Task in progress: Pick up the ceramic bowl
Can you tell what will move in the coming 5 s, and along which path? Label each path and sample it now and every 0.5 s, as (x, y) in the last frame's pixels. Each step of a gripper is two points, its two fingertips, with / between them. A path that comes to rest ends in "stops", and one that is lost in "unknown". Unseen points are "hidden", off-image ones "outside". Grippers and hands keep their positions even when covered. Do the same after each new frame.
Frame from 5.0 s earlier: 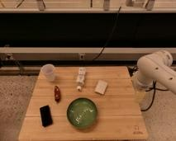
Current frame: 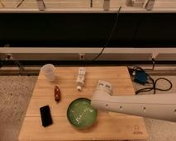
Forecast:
green ceramic bowl: (82, 113) (82, 113) (82, 113) (83, 113) (83, 113) (83, 112) (83, 112) (83, 112) (84, 113) (86, 113) (87, 111)
robot's right gripper: (112, 116)/(95, 103) (112, 118)/(95, 105) (112, 119)/(96, 106) (113, 119)/(97, 107) (115, 119)/(98, 106) (112, 116)/(96, 104) (110, 119)/(92, 107) (109, 125)/(92, 115) (103, 123)/(95, 119) (99, 120)/(98, 120) (100, 118)/(99, 118)

